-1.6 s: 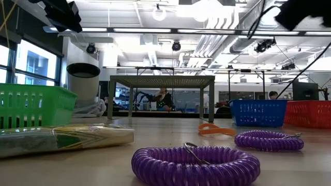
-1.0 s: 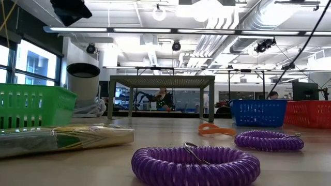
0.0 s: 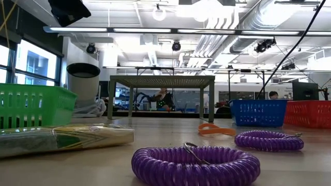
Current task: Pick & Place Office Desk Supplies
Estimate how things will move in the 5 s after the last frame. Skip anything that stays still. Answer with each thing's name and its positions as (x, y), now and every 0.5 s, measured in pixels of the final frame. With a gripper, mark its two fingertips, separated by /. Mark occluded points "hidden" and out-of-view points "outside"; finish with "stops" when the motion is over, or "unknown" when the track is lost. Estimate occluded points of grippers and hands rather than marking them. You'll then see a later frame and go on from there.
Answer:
blue coil keychain: hidden hidden hidden hidden (262, 44) (258, 80) (258, 102) hidden hidden hidden hidden
robot's left gripper: (92, 8)/outside (96, 4)/outside (96, 4)/outside (93, 8)/outside (88, 16)/outside (84, 13)/outside (88, 14)/outside (89, 14)/outside (85, 34)/(83, 21) (58, 66)/(63, 64) (51, 82)/(56, 82)
robot's right gripper: outside outside outside outside (271, 45)/(271, 45) (250, 82)/(250, 82) (258, 104)/(257, 103) (258, 101)/(254, 97) (238, 61)/(238, 60) outside/(219, 10) outside

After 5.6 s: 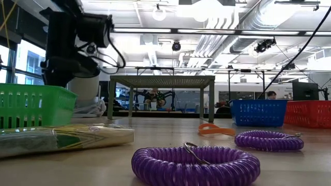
dark blue rubber band: hidden hidden hidden hidden hidden hidden (114, 40) (134, 42) (136, 41) (147, 44) (151, 45)
robot's left gripper: (56, 99)/(58, 100) (55, 107)/(58, 108) (52, 114)/(55, 114) (49, 117)/(51, 117) (51, 117)/(51, 117) (82, 77)/(82, 77) (124, 34)/(124, 34) (143, 28)/(143, 28) (145, 30)/(145, 30) (156, 31)/(156, 31) (157, 29)/(157, 29)
robot's right gripper: outside outside outside outside outside outside outside/(179, 14) (154, 27)/(159, 41) (142, 36)/(149, 48) (141, 36)/(148, 49) (143, 44)/(146, 50)

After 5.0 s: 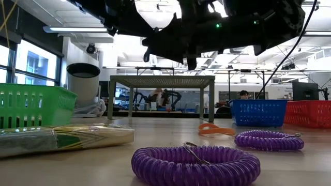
dark blue rubber band: (151, 45) (153, 47) (178, 47) (204, 47) (296, 58) (313, 79) hidden hidden hidden hidden hidden
robot's left gripper: (157, 29)/(157, 29) (157, 30)/(157, 30) (154, 23)/(155, 22) (150, 19)/(148, 16) (144, 29)/(143, 26) (137, 39)/(134, 36) (133, 38)/(129, 35) (132, 19)/(127, 11) outside outside outside
robot's right gripper: (143, 44)/(146, 50) (145, 51)/(145, 51) (148, 64)/(148, 64) (202, 49)/(202, 49) (295, 65)/(295, 65) (325, 86)/(325, 86) (309, 94)/(315, 93) (287, 88)/(296, 86) (266, 82)/(275, 81) (261, 80)/(269, 79) (244, 67)/(249, 71)

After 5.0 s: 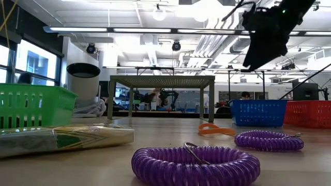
red-orange coil keychain: hidden hidden hidden hidden hidden (78, 19) hidden (182, 2) hidden hidden hidden
robot's left gripper: outside outside outside outside outside (101, 14)/(100, 12) outside outside outside outside outside
robot's right gripper: (244, 67)/(249, 71) (228, 28)/(227, 39) (229, 1)/(223, 17) outside/(225, 14) outside/(234, 9) outside/(247, 3) outside outside outside outside outside

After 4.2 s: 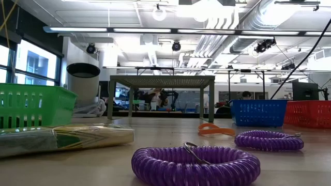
red-orange coil keychain: hidden hidden hidden (240, 33) (258, 65) (261, 89) (258, 101) (260, 108) stops
robot's left gripper: outside outside outside outside outside outside (192, 2)/outside (189, 2)/outside (183, 7)/outside outside outside
robot's right gripper: outside outside outside (239, 27)/(239, 27) (258, 61)/(258, 61) (255, 84)/(256, 84) (253, 96)/(254, 95) (249, 93)/(252, 92) (237, 38)/(235, 44) outside/(261, 14) (283, 32)/(256, 46)

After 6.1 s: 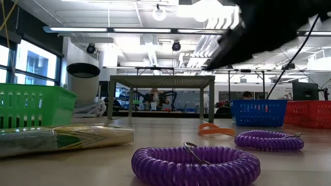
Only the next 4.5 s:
orange rubber band: (216, 130) (216, 130) (216, 130) (215, 131) (252, 104) (289, 78) (311, 67) (311, 82) (311, 94) hidden
robot's right gripper: (212, 67)/(204, 72) (215, 121)/(207, 117) (216, 146)/(210, 139) (219, 149)/(219, 149) (231, 125)/(231, 125) (286, 75)/(286, 75) (321, 52)/(321, 52) outside (313, 90)/(313, 90) (306, 91)/(309, 87)

